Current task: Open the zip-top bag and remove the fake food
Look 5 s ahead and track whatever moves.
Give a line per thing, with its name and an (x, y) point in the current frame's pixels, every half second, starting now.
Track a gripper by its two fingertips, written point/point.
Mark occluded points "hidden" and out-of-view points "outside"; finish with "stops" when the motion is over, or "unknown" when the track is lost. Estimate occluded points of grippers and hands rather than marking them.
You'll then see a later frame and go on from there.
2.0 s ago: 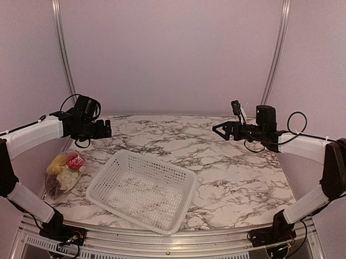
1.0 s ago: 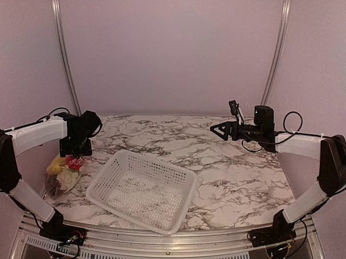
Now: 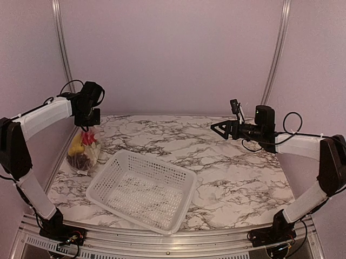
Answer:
clear zip-top bag: (84, 151) (140, 130) (161, 136) (162, 135) (162, 135) (163, 135) (168, 135) (178, 131) (175, 130) stops
purple fake grapes: (79, 161) (130, 141) (147, 138) (148, 138) (148, 138) (149, 137) (153, 135) (169, 128) stops
yellow fake corn: (76, 149) (132, 128) (155, 128) (155, 128) (155, 128) (157, 128) (161, 127) (179, 123) (177, 121) (178, 122) hidden
yellow fake mango: (78, 141) (137, 122) hidden (165, 124) (165, 124) (166, 124) (170, 124) (183, 128) (181, 127) hidden hidden
red fake fruit: (89, 138) (144, 121) (175, 131) (176, 131) (176, 131) (179, 138) (184, 144) (192, 144) (184, 145) (183, 146) (181, 145)
white fake cauliflower: (92, 153) (145, 136) (164, 140) (164, 140) (164, 140) (165, 140) (168, 141) (178, 142) (172, 142) (171, 142) (169, 141)
robot's left gripper: (90, 122)/(90, 122) (143, 107)/(143, 107) (179, 122)/(193, 126) (127, 114)/(137, 110) (131, 137)/(139, 131) (137, 138)/(142, 134) (144, 131)/(144, 131) (158, 119)/(158, 119) (158, 109)/(158, 109) (161, 108)/(161, 108) (161, 106)/(161, 106)
robot's right gripper: (211, 127)/(219, 126) (215, 125)/(222, 125) (216, 125)/(224, 126) (190, 115)/(199, 114) (169, 121)/(179, 119) (172, 130)/(182, 127) (180, 137)/(189, 135) (188, 125)/(197, 120) (178, 128)/(188, 117) (166, 125)/(175, 115) (169, 127)/(176, 121)

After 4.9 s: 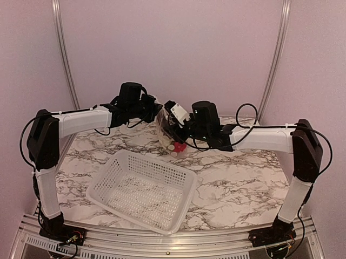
clear zip-top bag: (172, 131) (174, 131) (175, 132) (177, 136) (179, 137) (180, 138) (181, 139) (184, 140) (188, 141) (194, 146) (194, 146)
purple fake grapes: (170, 126) (172, 125) (174, 126) (176, 129) (178, 132) (178, 133) (180, 135) (185, 136) (190, 139) (195, 147) (194, 147)
red fake fruit: (180, 146) (185, 143) (189, 143) (191, 146) (193, 147) (194, 148) (195, 149) (200, 152) (204, 155) hidden hidden
white fake cauliflower: (168, 142) (170, 140) (173, 140) (174, 144) (175, 146) (176, 147) (177, 148) (183, 150) (187, 153) (189, 158) (189, 158)
robot's left gripper: (161, 106)/(161, 106) (162, 106)/(162, 104) (153, 85)/(162, 76) (160, 97)/(168, 107) (182, 110)/(184, 121) (186, 118)/(187, 125) (185, 121)/(185, 122) (172, 117)/(172, 118) (161, 114)/(161, 115) (171, 120)/(171, 122) (173, 119)/(173, 120)
robot's right gripper: (166, 128)/(174, 120) (181, 123)/(181, 123) (191, 119)/(191, 119) (192, 123)/(192, 123) (194, 124)/(194, 124) (194, 124)/(194, 124) (196, 125)/(196, 125) (205, 126)/(205, 126) (212, 127)/(212, 127) (205, 113)/(212, 104) (193, 125)/(199, 119)

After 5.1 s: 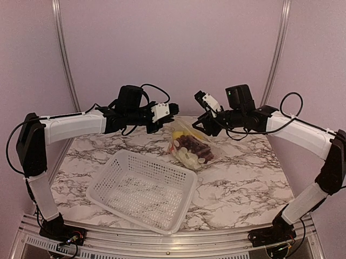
clear zip-top bag: (194, 146) (193, 146) (206, 141) (233, 144) (238, 148) (237, 148) (236, 148) (235, 149) (229, 151) (221, 152) (218, 155)
white perforated basket: (142, 191) (142, 191) (142, 191) (142, 191) (142, 191) (143, 190) (145, 180) (146, 161) (145, 157) stops
purple fake grapes: (194, 147) (194, 147) (204, 147) (229, 150) (231, 154) (230, 154) (229, 154) (228, 154) (222, 156) (216, 160) (212, 164)
yellow fake corn: (183, 137) (183, 137) (207, 139) (233, 140) (237, 143) (236, 144) (235, 144) (234, 145) (229, 147) (220, 148) (214, 151)
yellow fake mango: (187, 135) (187, 135) (196, 135) (237, 143) (244, 143) (243, 142) (242, 142) (241, 142) (234, 142) (220, 143) (212, 145)
red fake fruit: hidden hidden hidden (256, 154) (255, 154) (254, 153) (254, 153) (253, 153) (248, 153) (238, 153) (233, 154)
white fake cauliflower: (189, 158) (189, 158) (198, 156) (231, 158) (237, 160) (237, 160) (236, 160) (235, 160) (229, 162) hidden hidden
robot's left gripper: (173, 118)/(173, 120) (172, 118)/(173, 119) (168, 99)/(175, 113) (169, 99)/(179, 112) (169, 142)/(174, 159) (163, 149)/(165, 168) (143, 141)/(148, 158) (121, 133)/(129, 147) (111, 123)/(125, 135) (125, 98)/(143, 104) (192, 144)/(200, 164)
robot's right gripper: (193, 126)/(199, 121) (197, 133)/(200, 131) (220, 114)/(220, 114) (242, 115)/(242, 115) (235, 125)/(235, 125) (233, 125)/(233, 125) (232, 125)/(232, 125) (229, 125)/(229, 125) (219, 129)/(219, 129) (215, 128)/(215, 128) (212, 132)/(212, 132)

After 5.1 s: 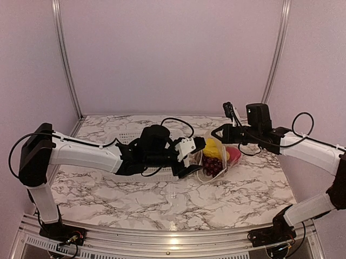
white perforated basket: (145, 156) (145, 156) (145, 156) (145, 156) (145, 156) (145, 156) (145, 156) (145, 156) (145, 156) (142, 154) (136, 151)
purple fake grapes: (211, 165) (211, 165) (212, 165) (212, 165) (214, 162) (222, 151) (224, 149) (182, 117) (142, 129) (118, 135) (103, 134)
yellow fake corn: (214, 152) (215, 151) (217, 152) (218, 151) (220, 153) (226, 156) (226, 157) (228, 159) (223, 160) (219, 159) (216, 156)
yellow fake mango: (211, 145) (210, 145) (213, 144) (214, 144) (215, 145) hidden hidden (218, 150) (218, 150) (216, 150) (215, 148)
white fake cauliflower: hidden hidden hidden hidden hidden (221, 165) (221, 165) (221, 169) (217, 170) (214, 169) (209, 167)
robot's left gripper: (197, 149)/(202, 167) (211, 158)/(212, 168) (211, 160)/(210, 173) (211, 167)/(211, 168) (211, 161)/(211, 161) (219, 144)/(219, 144) (219, 136)/(219, 136) (175, 102)/(175, 102) (132, 123)/(132, 123) (104, 128)/(104, 128) (90, 126)/(90, 126)
robot's right gripper: (212, 133)/(212, 133) (210, 134)/(210, 134) (210, 136)/(210, 136) (210, 138)/(210, 138) (216, 135)/(216, 135) (222, 134)/(222, 134) (226, 132)/(226, 132) (229, 129)/(229, 129) (224, 130)/(224, 130) (218, 126)/(218, 126) (213, 122)/(213, 122)

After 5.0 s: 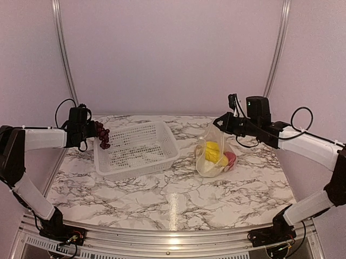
clear zip-top bag: (215, 152) (214, 152) (212, 149) (205, 148) (203, 154) (203, 157) (202, 159) stops
white perforated basket: (136, 151) (136, 151) (136, 151) (124, 145) stops
purple fake grapes: (102, 134) (116, 126) (115, 144) (108, 136) stops
yellow fake corn: (216, 156) (215, 155) (211, 153) (204, 152) (201, 159) (201, 167) (200, 172) (202, 178) (203, 178) (202, 176) (197, 167)
yellow fake mango: (215, 148) (214, 147) (216, 147) (207, 144) (205, 146) stops
red fake fruit: (229, 159) (229, 159) (227, 158) (221, 154) (219, 155) (219, 155) (218, 155) hidden hidden hidden hidden
white fake cauliflower: (209, 167) (209, 166) (206, 165) (202, 161) stops
robot's left gripper: (89, 127)/(89, 127) (107, 117)/(107, 117) (104, 133)/(104, 133) (98, 127)/(98, 127) (115, 121)/(126, 123) (177, 142)/(183, 155) (198, 158)/(199, 170) (200, 170)/(201, 182) (200, 173)/(202, 185) (196, 175)/(199, 184) (185, 167)/(189, 176)
robot's right gripper: (213, 122)/(213, 122) (212, 122)/(212, 122) (206, 120)/(206, 120) (205, 123)/(205, 123) (195, 137)/(195, 137) (192, 138)/(192, 138) (194, 140)/(194, 140) (200, 155)/(200, 155) (204, 160)/(204, 160) (205, 159)/(205, 159) (207, 156)/(207, 156)

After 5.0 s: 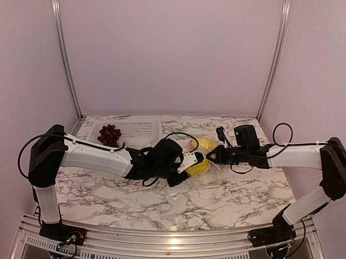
yellow fake corn: (197, 167) (154, 142) (126, 139) (128, 147) (123, 147) hidden (123, 147) stops
robot's left gripper: (185, 167)/(189, 176) (144, 147)/(151, 153) (120, 144)/(127, 145) (118, 140)/(131, 140) (122, 136)/(136, 139) (146, 145)/(158, 153) (169, 161)/(176, 172) (189, 163)/(195, 173) (182, 159)/(191, 165) (184, 156)/(193, 160) (182, 156)/(192, 161)
robot's right gripper: (207, 156)/(207, 156) (209, 155)/(209, 155) (208, 152)/(208, 152) (205, 152)/(205, 152) (197, 152)/(197, 152) (190, 151)/(190, 151) (191, 150)/(191, 150) (193, 150)/(193, 150) (196, 140)/(201, 140) (210, 140)/(217, 142) (204, 143)/(207, 143)

